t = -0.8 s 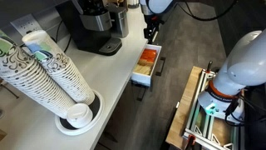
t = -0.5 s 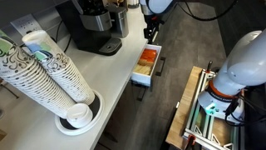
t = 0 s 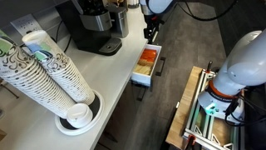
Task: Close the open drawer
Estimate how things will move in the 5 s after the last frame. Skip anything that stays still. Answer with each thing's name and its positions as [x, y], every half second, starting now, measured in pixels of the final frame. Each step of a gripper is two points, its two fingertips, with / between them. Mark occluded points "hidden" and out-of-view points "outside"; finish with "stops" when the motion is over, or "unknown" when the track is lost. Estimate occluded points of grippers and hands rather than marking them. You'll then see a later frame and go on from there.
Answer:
gripper: [157, 31]/[150, 41] [163, 31]/[155, 39] [168, 35]/[160, 38] [169, 38]/[160, 39] [168, 38]/[159, 38] [170, 41]/[162, 38] [169, 46]/[162, 41] [168, 46]/[162, 41] [168, 47]/[162, 42] [168, 50]/[161, 44] [163, 51]/[158, 44]

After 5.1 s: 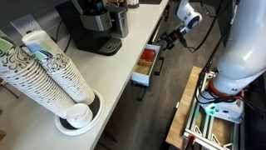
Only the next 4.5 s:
white drawer with dark front: [144, 65] [140, 64] [136, 64] [133, 63] [131, 63] stops
gripper: [163, 51]/[157, 44] [158, 50]/[154, 41] [154, 49]/[150, 40] [151, 49]/[147, 41] [149, 50]/[146, 41] [148, 50]/[145, 41] [147, 50]/[144, 41] [149, 48]/[146, 38] [160, 46]/[155, 37] [168, 41]/[161, 35]

